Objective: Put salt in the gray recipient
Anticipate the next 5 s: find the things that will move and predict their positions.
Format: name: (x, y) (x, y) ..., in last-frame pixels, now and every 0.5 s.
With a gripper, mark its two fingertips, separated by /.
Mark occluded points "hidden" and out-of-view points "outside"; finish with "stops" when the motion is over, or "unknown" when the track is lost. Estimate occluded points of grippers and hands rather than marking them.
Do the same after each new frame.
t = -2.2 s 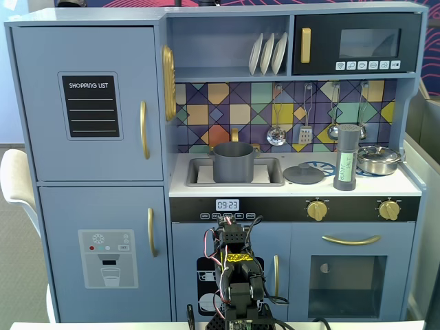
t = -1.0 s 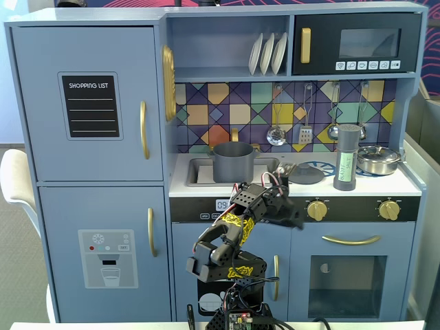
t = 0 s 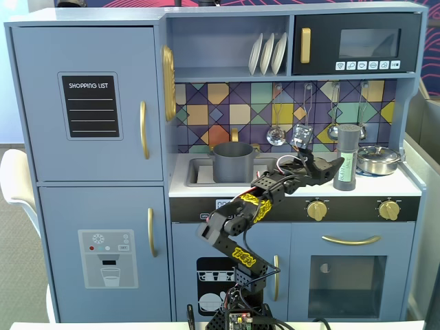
gray salt shaker: (346, 157) (346, 157) (346, 157) (348, 157) (347, 152) (280, 124) (236, 114) (213, 111) (215, 115) stops
black robot gripper: (344, 158)/(322, 159) (354, 159)/(331, 158) (364, 156)/(340, 154) (367, 152)/(344, 150) (363, 146)/(341, 144) (289, 127)/(277, 115) (238, 123)/(240, 102) (210, 122)/(222, 98) (209, 126)/(224, 106) stops

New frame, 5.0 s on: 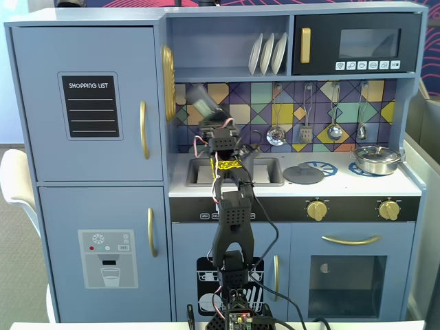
gray salt shaker: (216, 116) (211, 113) (235, 110) (298, 112) (334, 136) (344, 152) (347, 156) stops
black robot gripper: (207, 126)/(225, 108) (203, 123)/(221, 102) (236, 121)/(242, 100) (313, 115)/(296, 106) (350, 130)/(327, 130) (360, 146)/(337, 144) (365, 151)/(341, 147) (359, 160)/(334, 151) (307, 177)/(289, 168) (254, 209)/(244, 207) (235, 241)/(230, 241)

